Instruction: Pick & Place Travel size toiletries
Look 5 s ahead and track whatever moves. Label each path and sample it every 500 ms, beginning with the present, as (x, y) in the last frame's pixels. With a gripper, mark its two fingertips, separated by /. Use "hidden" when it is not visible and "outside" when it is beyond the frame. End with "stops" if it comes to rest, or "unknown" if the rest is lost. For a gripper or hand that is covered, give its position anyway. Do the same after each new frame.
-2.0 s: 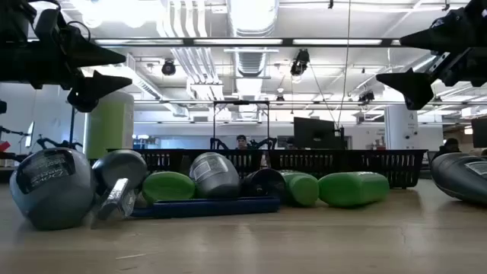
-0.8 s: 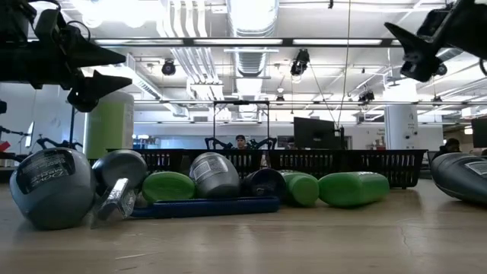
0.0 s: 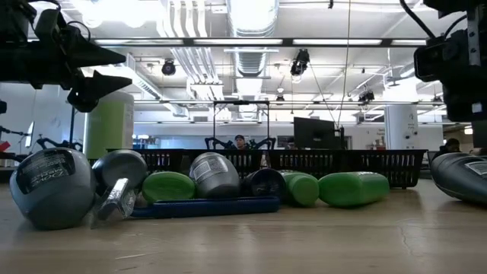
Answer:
dark gray bottle: (473, 179) (473, 179) (473, 179) (472, 179) (468, 179) (470, 180) (466, 148) (422, 94) (375, 114) hidden hidden
robot's right gripper: (422, 4)/(426, 65) outside (455, 79)/outside (482, 115)/outside (415, 164)/outside (426, 206)/outside (442, 195)/(476, 193) (386, 83)/(411, 83) (344, 125)/(364, 128) (344, 138)/(374, 141) (319, 108)/(352, 116)

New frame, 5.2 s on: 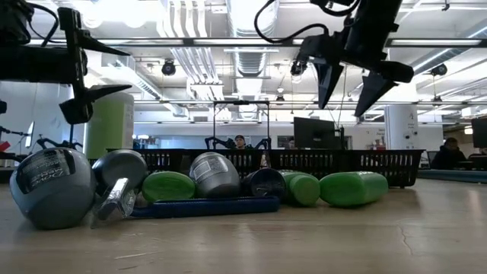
gray Dove bottle: (53, 188) (53, 188) (53, 188) (59, 187) (65, 186) (74, 149) (134, 68) (234, 33) (262, 31) (268, 33) (267, 39)
blue razor with clear cap: (186, 206) (186, 206) (186, 206) (191, 206) (195, 206) (201, 206) stops
robot's left gripper: (128, 90)/(130, 61) (102, 91)/(102, 54) (41, 104)/outside (83, 114)/outside (92, 166)/(13, 182) (71, 195)/outside (148, 60)/(128, 52) (225, 57)/(228, 53) (253, 58)/(259, 52) (256, 59)/(261, 53) (253, 63)/(258, 59)
robot's right gripper: (321, 108)/(356, 116) (347, 114)/(374, 121) (363, 110)/(380, 115) (374, 98)/(391, 107) (384, 103)/(404, 112) (380, 101)/(399, 111) (318, 24)/(332, 69) (274, 6)/(291, 60) (267, 5)/(285, 58) (263, 14)/(277, 53) (263, 27)/(273, 52)

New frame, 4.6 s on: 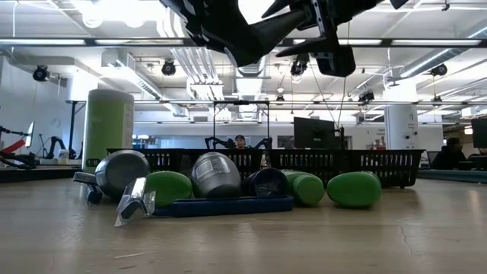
gray Dove bottle: (268, 33) (266, 40) (264, 43) (322, 82) (366, 121) (359, 151) hidden hidden hidden hidden hidden
gray bottle: (123, 174) (123, 174) (123, 174) (123, 174) (123, 174) (123, 174) (123, 174) (123, 175) (140, 143) (157, 112) hidden
green bottle: (166, 188) (166, 188) (166, 188) (166, 188) (166, 188) (166, 188) (165, 185) (162, 173) (160, 181) (157, 189) (157, 189)
blue razor: (91, 188) (91, 188) (91, 188) (91, 188) (91, 188) (91, 188) (91, 188) (91, 190) (59, 189) (27, 188) (27, 188)
robot's left gripper: (256, 59)/(262, 53) (253, 63)/(258, 59) (251, 63)/(257, 60) (213, 86)/(219, 85) (186, 99)/(189, 103) (163, 113)/(154, 116) (155, 137)/(98, 139) (165, 179)/(101, 189) (135, 191)/(93, 198) (183, 119)/(164, 120) outside
robot's right gripper: (263, 20)/(276, 54) (263, 27)/(273, 52) (265, 34)/(271, 49) (317, 77)/(325, 86) (355, 118)/(366, 119) (351, 140)/(368, 140) (344, 109)/(368, 116) (341, 109)/(370, 118) (343, 110)/(369, 117) (327, 87)/(352, 110) outside/(283, 30)

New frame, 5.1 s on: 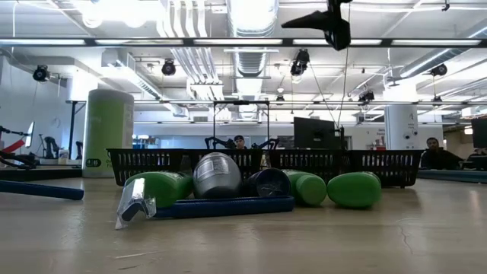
gray bottle: hidden hidden hidden hidden hidden hidden (358, 51) (365, 95) (377, 154) stops
black plastic basket: (146, 167) (146, 167) (146, 167) (146, 167) (146, 167) (146, 167) (146, 167) (142, 167) (136, 167) stops
robot's left gripper: outside outside outside outside outside outside (256, 30)/(273, 3) (223, 46)/(234, 24) (199, 85)/(206, 70) (217, 109)/(187, 111) (241, 146)/(195, 161)
robot's right gripper: outside/(281, 25) outside/(281, 2) outside outside outside outside (322, 29)/(328, 34) (364, 124)/(366, 125) (355, 106)/(361, 109) (360, 89)/(373, 99) (399, 90)/(409, 101)

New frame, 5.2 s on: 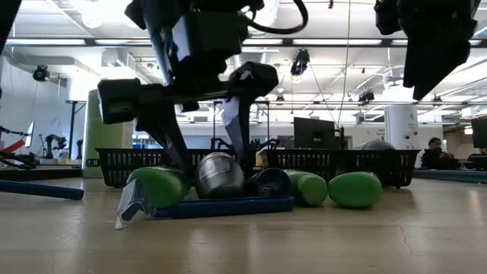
gray bottle with white label: (219, 177) (223, 178) (226, 180) (234, 139) (254, 84) (290, 28) (298, 17) (300, 15) (300, 16) (300, 14) (300, 10)
green bottle: (158, 186) (159, 189) (135, 189) (127, 189) (121, 190) stops
green bottle: (304, 188) (311, 188) (319, 189) stops
green bottle: (355, 190) (366, 190) (373, 190) stops
robot's left gripper: (247, 161)/(197, 177) (229, 176)/(187, 186) (224, 194)/(181, 205) (219, 192)/(187, 200) (244, 91)/(233, 83) (276, 52)/(280, 44) (281, 46)/(285, 39) (284, 42)/(288, 35) (283, 42)/(288, 36) (284, 40)/(289, 34) (287, 36)/(292, 29)
robot's right gripper: (406, 88)/(416, 100) (411, 87)/(419, 99) (402, 87)/(415, 98) (401, 86)/(413, 96) (381, 54)/(391, 74) outside/(350, 32) outside/(326, 35) (294, 4)/(309, 33) (297, 6)/(306, 25) outside/(309, 37) outside/(304, 37)

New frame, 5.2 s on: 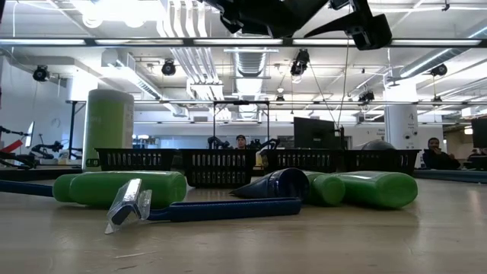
gray bottle with white label: (300, 9) (304, 13) (307, 16) (337, 42) (359, 90) (355, 123) (342, 148) stops
robot's left gripper: (289, 32)/(295, 25) (290, 31)/(295, 25) (290, 28)/(299, 19) (265, 61)/(271, 58) (244, 76)/(249, 73) (238, 80)/(243, 78) (232, 84)/(236, 85) (190, 113)/(173, 114) (82, 165)/(22, 167) (21, 183)/outside (0, 200)/outside
robot's right gripper: (286, 1)/(303, 36) (288, 4)/(303, 35) (291, 13)/(302, 34) (310, 33)/(322, 52) (353, 100)/(367, 107) (342, 125)/(356, 129) (334, 135)/(357, 138) (332, 108)/(358, 118) (338, 91)/(361, 106) (338, 100)/(360, 112) (337, 99)/(361, 112)

